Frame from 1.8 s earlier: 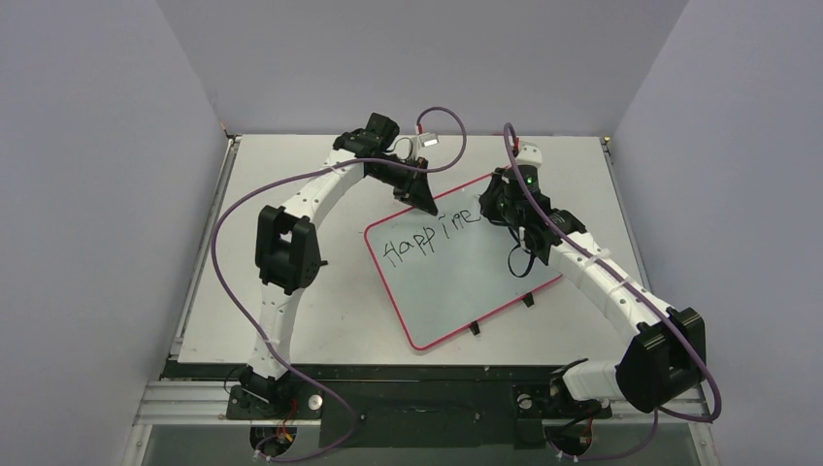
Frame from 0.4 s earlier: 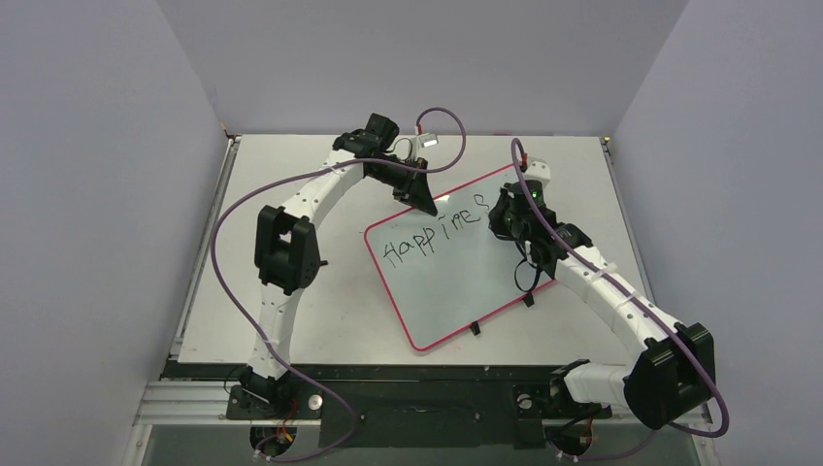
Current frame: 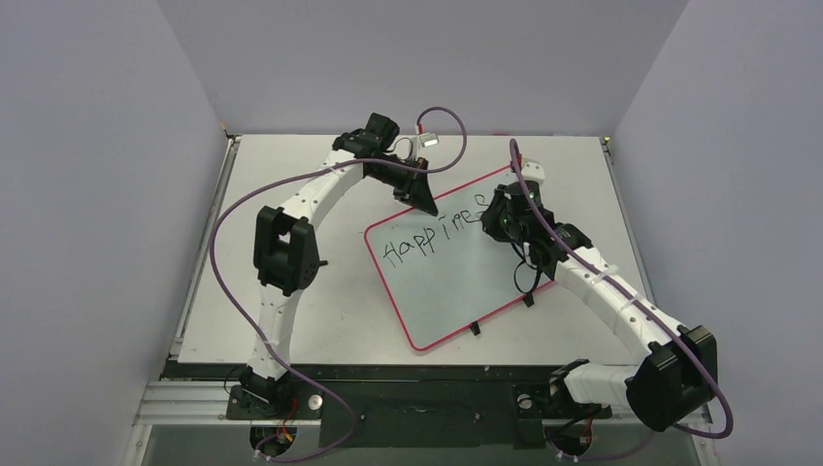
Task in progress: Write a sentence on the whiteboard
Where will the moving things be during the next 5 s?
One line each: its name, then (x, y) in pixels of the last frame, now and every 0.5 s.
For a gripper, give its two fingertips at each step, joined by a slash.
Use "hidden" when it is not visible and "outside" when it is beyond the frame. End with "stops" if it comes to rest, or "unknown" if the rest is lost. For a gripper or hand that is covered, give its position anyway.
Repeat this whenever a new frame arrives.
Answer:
black marker: (485, 220) (503, 206) (507, 197) (502, 195) (500, 198) (502, 203) (505, 208) (506, 214) (512, 218) (516, 222) (517, 223)
robot's right gripper: (483, 217)/(487, 218) (503, 201)/(507, 202) (507, 194)/(511, 196) (502, 193)/(506, 194) (497, 193)/(501, 194) (500, 202)/(504, 203) (506, 206)/(510, 207) (500, 211)/(504, 212) (514, 212)/(518, 214) (515, 219)/(519, 220) (516, 219)/(520, 220)

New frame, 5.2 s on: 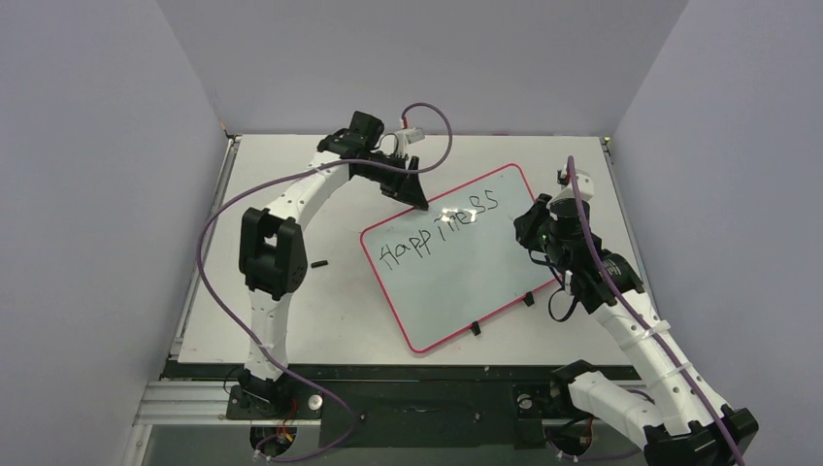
black marker: (518, 224) (513, 230) (475, 253) (437, 275) (416, 285) (416, 283) (419, 284) (421, 295) (426, 293) (423, 284) (412, 282)
robot's left gripper: (419, 202)/(427, 206) (391, 209)/(399, 211) (399, 223)/(404, 225) (403, 229)/(405, 229) stops
robot's right gripper: (517, 221)/(521, 222) (511, 228)/(515, 228) (470, 249)/(474, 249) (430, 276)/(434, 274) (413, 286)/(416, 284) (412, 283)/(416, 281) (418, 280)/(422, 279) (420, 295)/(424, 293) (424, 292)/(428, 290) (423, 282)/(427, 280) (410, 281)/(414, 279)

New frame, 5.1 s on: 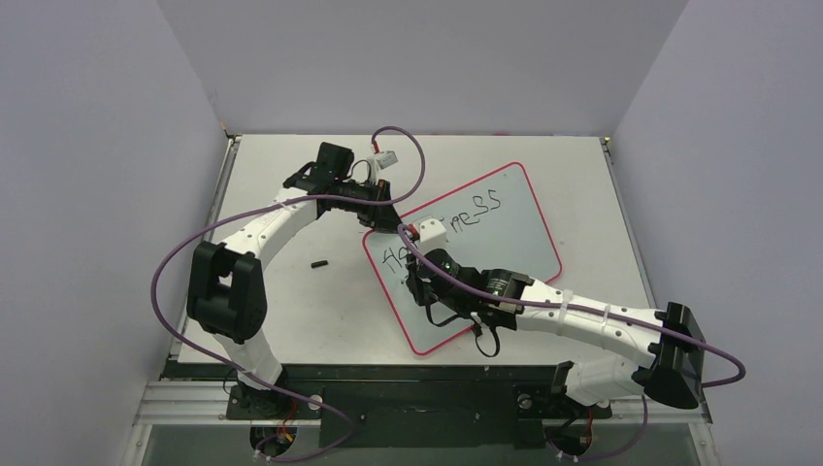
black marker: (410, 282) (411, 272) (418, 274) (423, 275) (427, 276) (429, 280) (430, 282) (431, 282) (432, 273) (440, 275) (446, 284)
robot's right gripper: (409, 281)/(413, 279) (409, 271)/(413, 269) (413, 273)/(417, 272) (425, 273)/(429, 271) (426, 274)/(430, 272) (429, 277)/(433, 276) (432, 283)/(436, 282) (431, 280)/(435, 278) (432, 271)/(436, 270) (439, 273)/(444, 272) (446, 283)/(450, 282)

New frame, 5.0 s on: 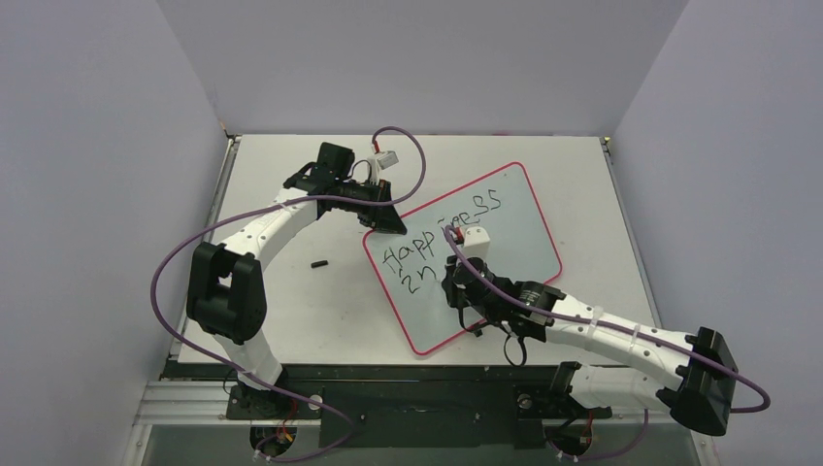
black marker: (445, 284) (460, 270) (465, 260) (461, 255) (456, 256) (461, 263) (462, 257) (463, 256) (464, 271) (460, 280) (463, 266)
robot's right gripper: (445, 283)/(449, 282) (462, 267)/(466, 266) (466, 259)/(470, 259) (461, 253)/(466, 253) (455, 256)/(459, 256) (462, 263)/(466, 262) (462, 252)/(467, 252) (463, 252)/(467, 252) (465, 270)/(469, 270) (461, 281)/(465, 281) (461, 263)/(465, 262)

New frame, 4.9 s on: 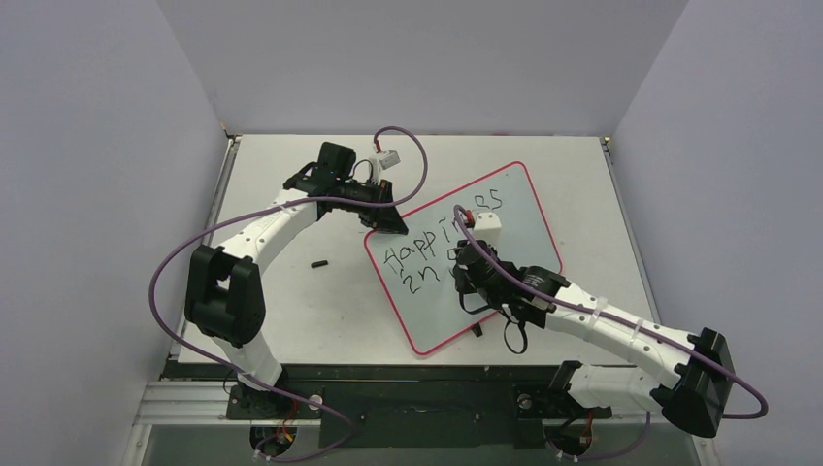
black marker: (457, 272) (479, 251) (478, 253) (476, 255) (482, 262) (477, 247) (469, 242) (471, 241) (478, 240) (484, 242) (482, 246)
robot's right gripper: (456, 269)/(460, 268) (479, 249)/(484, 249) (473, 248)/(477, 248) (475, 250)/(479, 250) (482, 263)/(486, 263) (478, 242)/(482, 242) (467, 242)/(471, 242) (471, 239)/(475, 239) (480, 235)/(484, 235) (484, 241)/(488, 241) (482, 242)/(486, 242)

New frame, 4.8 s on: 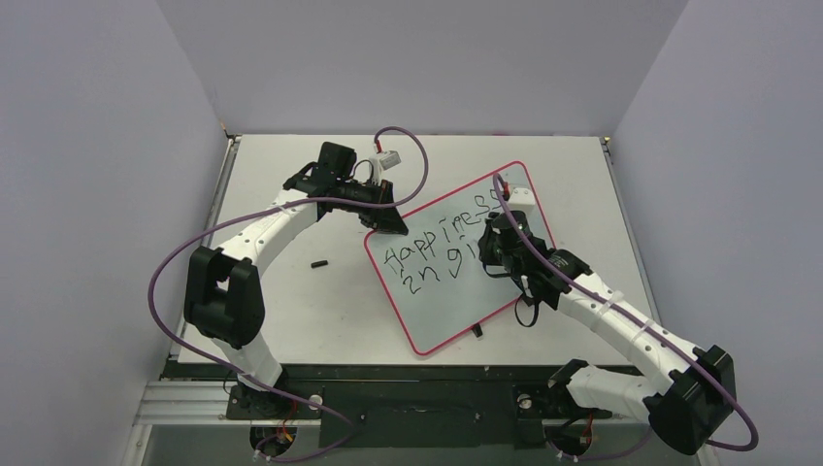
black marker: (481, 243) (485, 251) (488, 254) (489, 245) (488, 237) (498, 234) (507, 233) (499, 233) (500, 237) (502, 243) (499, 232)
robot's right gripper: (481, 242)/(486, 242) (485, 249)/(489, 249) (489, 255)/(493, 255) (488, 245)/(493, 245) (488, 235)/(492, 235) (501, 229)/(505, 230) (508, 232)/(512, 232) (500, 231)/(504, 232) (499, 235)/(503, 235) (503, 249)/(507, 249) (499, 227)/(503, 227)

